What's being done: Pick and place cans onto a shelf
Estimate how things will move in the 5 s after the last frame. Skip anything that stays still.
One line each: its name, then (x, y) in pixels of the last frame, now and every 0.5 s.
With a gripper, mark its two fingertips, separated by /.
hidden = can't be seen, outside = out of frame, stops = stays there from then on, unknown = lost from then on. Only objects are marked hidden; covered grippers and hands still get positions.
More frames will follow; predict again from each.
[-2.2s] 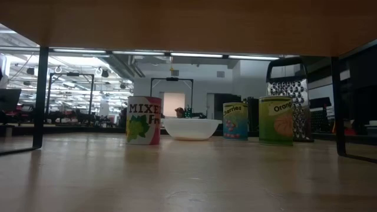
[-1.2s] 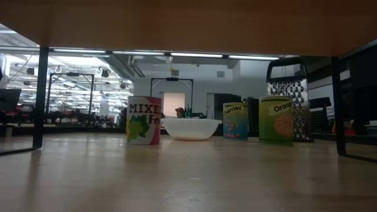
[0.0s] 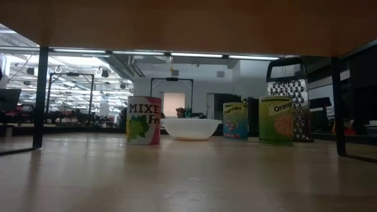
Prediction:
mixed fruit can: (144, 120) (144, 120) (144, 120) (144, 120) (144, 120) (144, 120) (144, 120) (145, 120) (145, 120) (153, 121) (167, 106)
left gripper: outside outside outside outside outside (145, 87)/(148, 84) (144, 92)/(147, 89) (142, 99)/(145, 98) (140, 107)/(143, 106) (148, 107)/(151, 107) (162, 93)/(164, 92)

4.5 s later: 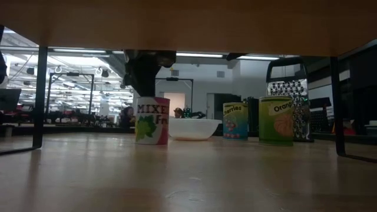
mixed fruit can: (153, 121) (167, 106) (181, 90) (192, 78) (192, 78) (192, 78) (193, 78) (195, 77) (195, 79) (193, 82) (192, 83)
left gripper: (148, 107)/(151, 107) (162, 93)/(164, 92) (176, 78)/(178, 78) (187, 67)/(188, 67) stops

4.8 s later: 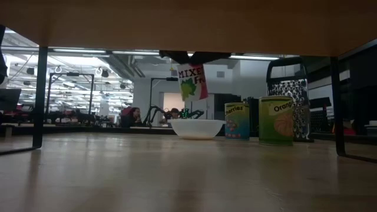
mixed fruit can: (193, 82) (191, 84) (189, 85) (188, 85) (187, 85) (186, 85) (193, 104) (177, 125) (176, 126) stops
left gripper: (189, 68)/(191, 68) (189, 68)/(191, 68) (189, 68)/(191, 68) (189, 68)/(191, 68) (189, 68)/(191, 68) (190, 66)/(191, 69) (191, 64)/(190, 67) (191, 64)/(190, 67) (172, 77)/(173, 79) (153, 89)/(155, 91) (151, 100)/(153, 100)
right gripper: (189, 64)/(192, 69) (190, 66)/(193, 70) (191, 68)/(194, 72) (192, 70)/(194, 73) (192, 70)/(194, 73) (193, 71)/(196, 74) (194, 74)/(197, 77) (195, 74)/(198, 78) (200, 79)/(205, 82) (204, 84)/(213, 85) (204, 101)/(217, 102)

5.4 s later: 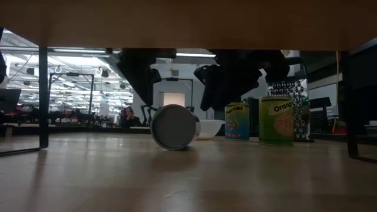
mixed fruit can: (175, 127) (175, 127) (175, 127) (174, 127) (164, 127) (162, 127) stops
left gripper: (150, 105)/(151, 105) (156, 103)/(159, 102) (157, 103)/(160, 102) (157, 103)/(160, 102) (157, 103)/(160, 102) (152, 106)/(155, 105) (147, 109)/(149, 109) stops
right gripper: (203, 110)/(219, 111) (194, 105)/(207, 107) (186, 103)/(195, 107) (179, 107)/(187, 112) (183, 112)/(190, 121) (187, 114)/(194, 121) (191, 117)/(198, 121) (190, 117)/(196, 123) (188, 116)/(193, 124) (185, 116)/(190, 126) (182, 118)/(185, 130)

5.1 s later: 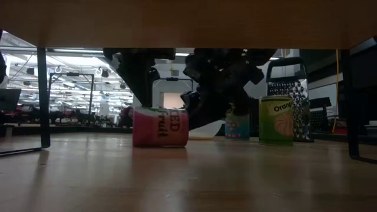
mixed fruit can: (160, 127) (152, 127) (153, 124) (154, 121) (185, 91) (216, 61) hidden hidden hidden hidden hidden
left gripper: (147, 112)/(150, 111) (147, 111)/(150, 110) (149, 101)/(152, 101) (151, 92)/(154, 91) (149, 92)/(152, 92) (147, 93)/(150, 92) (148, 92)/(151, 91) stops
right gripper: (181, 118)/(184, 131) (173, 111)/(177, 123) (173, 112)/(178, 121) (174, 112)/(178, 119) (202, 81)/(206, 88) (230, 50)/(234, 57) outside outside outside outside outside

